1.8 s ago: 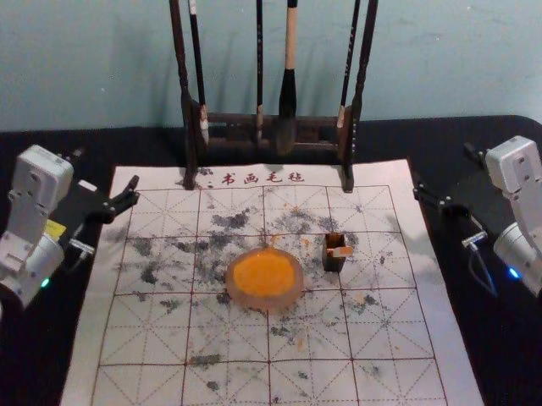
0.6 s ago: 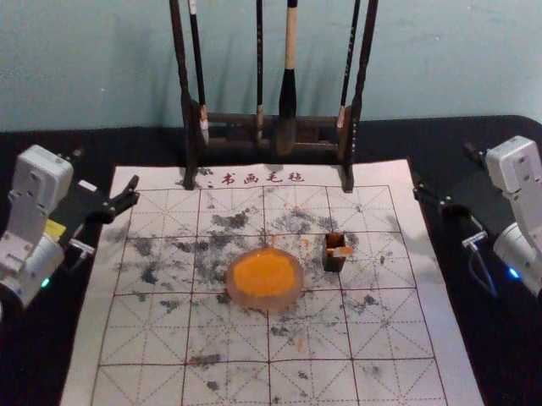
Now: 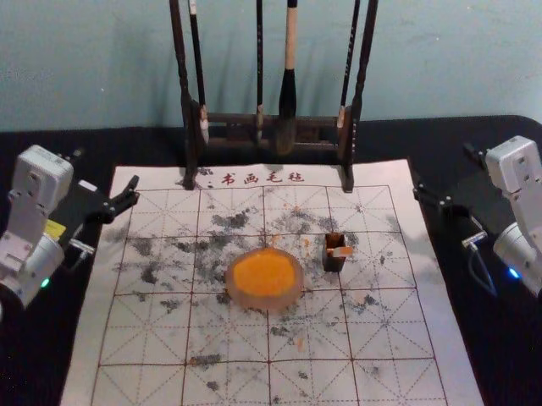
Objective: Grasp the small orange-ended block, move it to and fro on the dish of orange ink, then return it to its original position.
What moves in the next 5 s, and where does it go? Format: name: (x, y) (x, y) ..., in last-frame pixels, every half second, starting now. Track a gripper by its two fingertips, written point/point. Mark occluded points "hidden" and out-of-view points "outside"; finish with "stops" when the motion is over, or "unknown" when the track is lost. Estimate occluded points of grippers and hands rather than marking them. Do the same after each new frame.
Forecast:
robot's right gripper: (416, 173)/(465, 145) (403, 213)/(447, 175) (381, 275)/(411, 222) (344, 276)/(362, 219) (330, 264)/(344, 209) (323, 271)/(333, 216) (325, 272)/(334, 217) (327, 274)/(335, 219) (328, 275)/(335, 221) (327, 268)/(333, 227) (330, 255)/(333, 240)

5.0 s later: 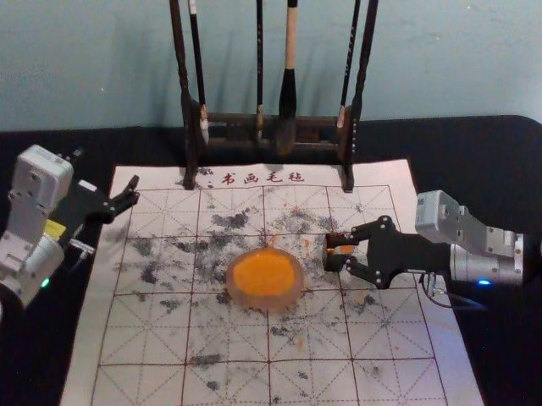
small orange-ended ink stick: (340, 250) (340, 248) (329, 240) (317, 232) (302, 228) (279, 241) (265, 250) (263, 252) (273, 248) (274, 260) (272, 271)
robot's right gripper: (330, 255)/(333, 240) (332, 251)/(333, 243) (333, 235)/(335, 227) (332, 220)/(334, 213) (292, 219)/(295, 213) (270, 232)/(273, 226) (256, 241)/(258, 235) (253, 244)/(256, 238) (263, 240)/(265, 234) (270, 251)/(272, 244) (263, 264)/(264, 257)

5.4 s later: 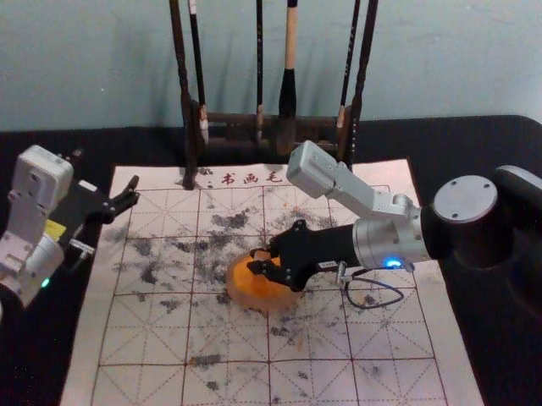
small orange-ended ink stick: (261, 271) (260, 257) (271, 251) (275, 260) (270, 272) (258, 267) (261, 255) (269, 255) (269, 267) (267, 275) (261, 265)
robot's right gripper: (250, 263)/(252, 256) (247, 248)/(249, 242) (262, 239)/(264, 233) (271, 252)/(273, 245) (260, 265)/(262, 258) (245, 259)/(247, 252) (249, 245)/(251, 238) (265, 244)/(267, 237) (269, 258)/(271, 252) (254, 268)/(256, 261) (242, 258)/(243, 251)

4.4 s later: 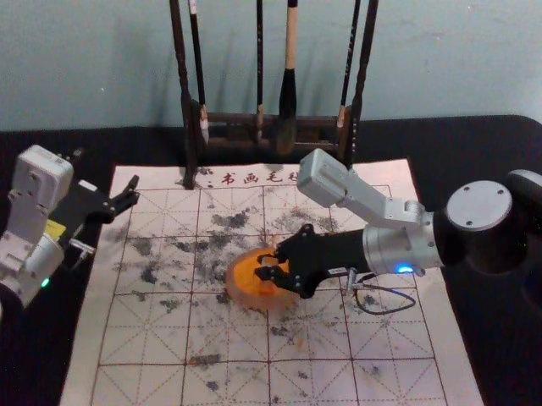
small orange-ended ink stick: (268, 277) (262, 267) (256, 257) (265, 248) (270, 230) (314, 211) (329, 214) (337, 222) (346, 230) (340, 234) (333, 239)
robot's right gripper: (258, 268)/(259, 261) (243, 261)/(244, 254) (246, 249)/(248, 242) (255, 243)/(257, 237) (261, 222)/(263, 216) (304, 197)/(308, 191) (344, 207)/(348, 203) (344, 217)/(349, 213) (339, 218)/(344, 213) (333, 223)/(338, 219) (326, 229)/(330, 225)

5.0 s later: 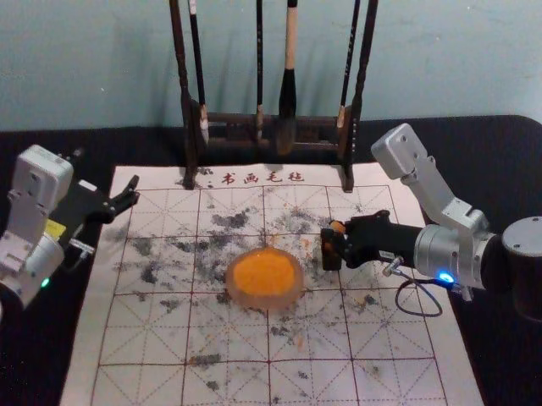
small orange-ended ink stick: (333, 239) (333, 241) (334, 242) (335, 244) (341, 244) stops
robot's right gripper: (326, 229)/(330, 225) (326, 233)/(331, 228) (327, 233)/(331, 228) (322, 236)/(333, 224) (313, 245)/(340, 216) (308, 232)/(343, 196) (361, 171)/(409, 140) (384, 195)/(434, 172) stops

